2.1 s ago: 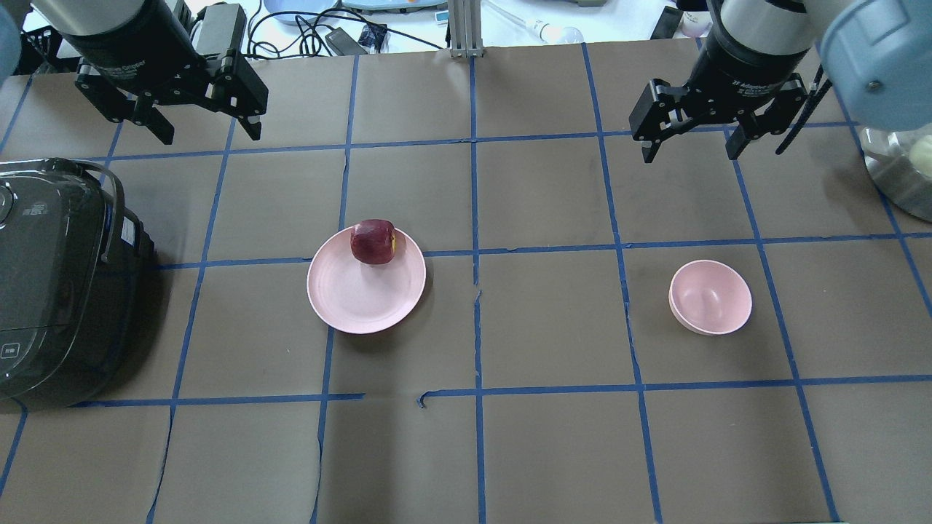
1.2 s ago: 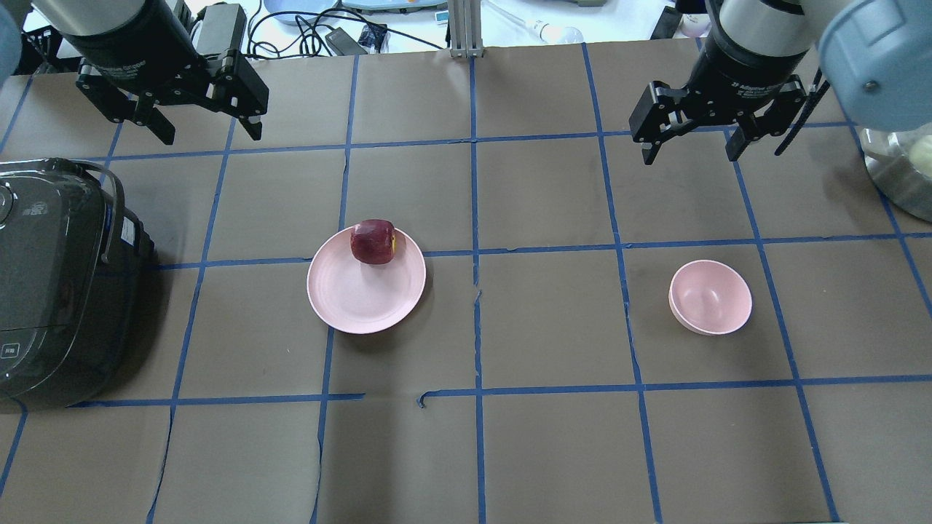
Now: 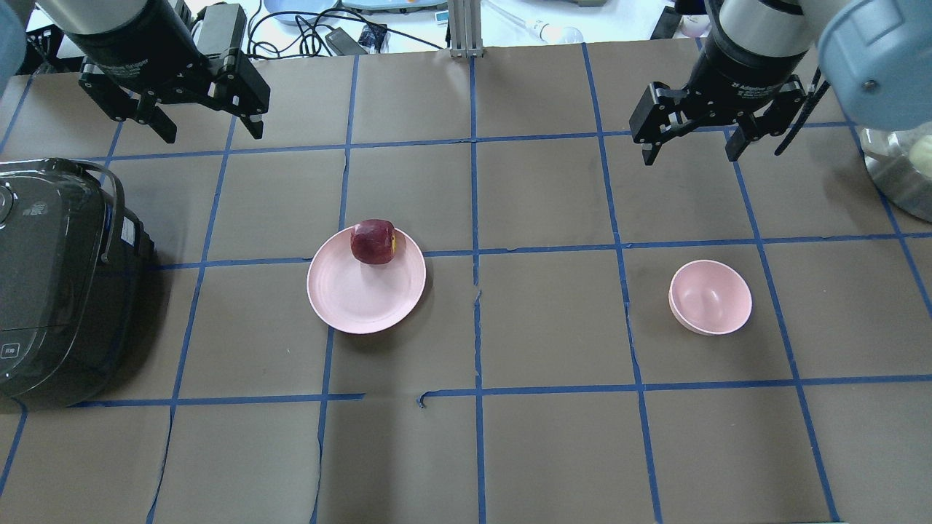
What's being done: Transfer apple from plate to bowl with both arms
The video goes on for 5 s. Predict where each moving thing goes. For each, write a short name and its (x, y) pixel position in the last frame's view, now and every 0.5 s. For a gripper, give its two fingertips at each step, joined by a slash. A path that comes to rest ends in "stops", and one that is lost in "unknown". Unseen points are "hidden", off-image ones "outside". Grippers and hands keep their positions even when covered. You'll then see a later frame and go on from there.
red apple: (373, 242) (373, 242) (373, 242) (373, 242) (373, 242) (373, 242) (373, 242) (372, 241) (366, 235) (349, 225) (345, 220)
small pink bowl: (709, 297) (709, 297) (709, 297) (709, 297) (709, 297) (709, 297) (709, 297) (704, 288) (670, 263) (591, 260) (557, 269)
robot's left gripper: (177, 137)/(257, 132) (173, 143)/(254, 138) (187, 141)/(265, 137) (265, 153)/(330, 151) (325, 195)/(380, 192) (340, 219)/(391, 216) (347, 232)/(397, 229) (349, 236)/(398, 234) (349, 229)/(388, 227) (329, 219)/(370, 216) (319, 214)/(361, 211)
robot's right gripper: (650, 158)/(726, 155) (650, 159)/(726, 155) (666, 156)/(741, 151) (744, 183)/(811, 180) (731, 244)/(788, 242) (720, 281)/(772, 278) (717, 293)/(755, 292) (733, 291)/(735, 291) (702, 268)/(704, 267) (618, 265)/(620, 265) (583, 274)/(585, 274)

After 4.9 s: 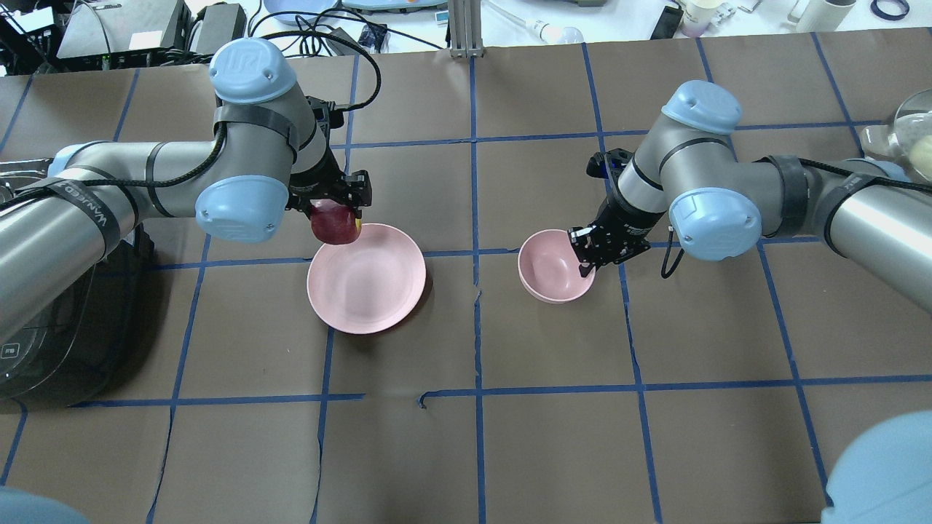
red apple: (336, 221) (364, 219) (419, 227) (476, 237) (533, 246) (547, 255) (554, 264) (558, 274) (558, 279) (558, 286) (558, 287)
robot's left gripper: (317, 215)/(358, 212) (343, 212)/(386, 208) (397, 221)/(440, 215) (455, 232)/(499, 222) (510, 242)/(554, 228) (527, 251)/(570, 240) (531, 257)/(574, 248) (533, 266)/(575, 259) (532, 272)/(574, 265) (528, 272)/(582, 263) (513, 249)/(570, 238)
robot's right gripper: (585, 272)/(588, 272) (588, 280)/(591, 280) (583, 282)/(606, 283) (621, 224)/(679, 228) (685, 148)/(753, 154) (697, 130)/(769, 136) (702, 124)/(775, 130) (704, 121)/(777, 127) stops

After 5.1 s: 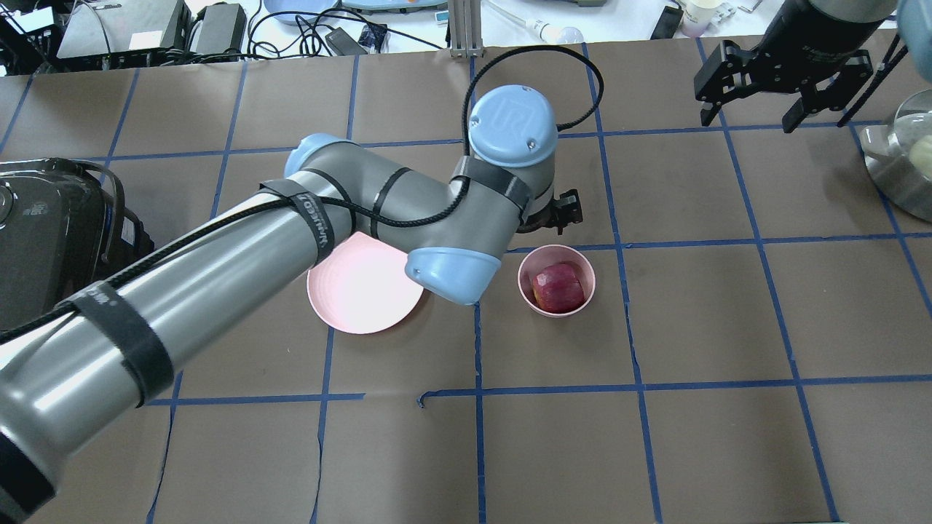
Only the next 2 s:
robot's left gripper: (496, 238)/(554, 226) (377, 192)/(438, 183) (257, 171)/(327, 163) (205, 151)/(284, 144) (187, 151)/(266, 147)
robot's right gripper: (708, 120)/(783, 126) (708, 122)/(788, 123) (674, 128)/(753, 126) (649, 139)/(728, 134) (645, 140)/(724, 134)

